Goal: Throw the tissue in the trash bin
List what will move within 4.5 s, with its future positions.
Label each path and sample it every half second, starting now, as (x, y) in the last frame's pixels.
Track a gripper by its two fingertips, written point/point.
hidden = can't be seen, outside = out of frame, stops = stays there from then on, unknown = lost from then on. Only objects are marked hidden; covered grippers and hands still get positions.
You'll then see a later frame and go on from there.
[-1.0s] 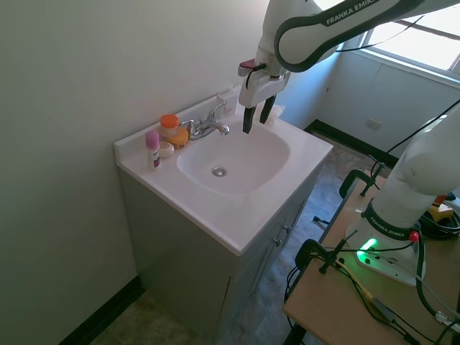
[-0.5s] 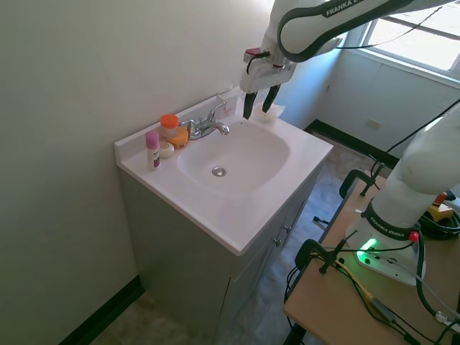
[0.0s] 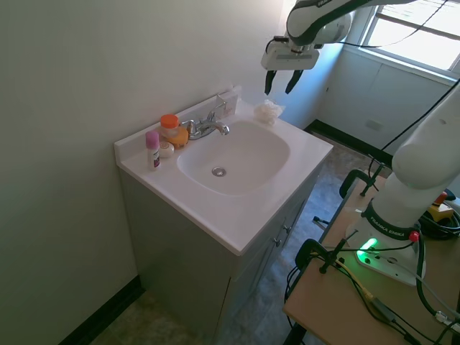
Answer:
crumpled white tissue: (268, 112) (267, 112) (266, 113) (268, 112) (280, 111) (293, 109) (298, 110) (297, 112) hidden hidden
robot gripper: (267, 94)/(287, 93) (264, 100)/(281, 99) (262, 106)/(276, 104) (263, 110)/(274, 108) (277, 108)/(286, 106) (291, 105)/(297, 104) (296, 106)/(302, 105) (294, 105)/(303, 104) (293, 97)/(307, 98) (292, 93)/(310, 95)

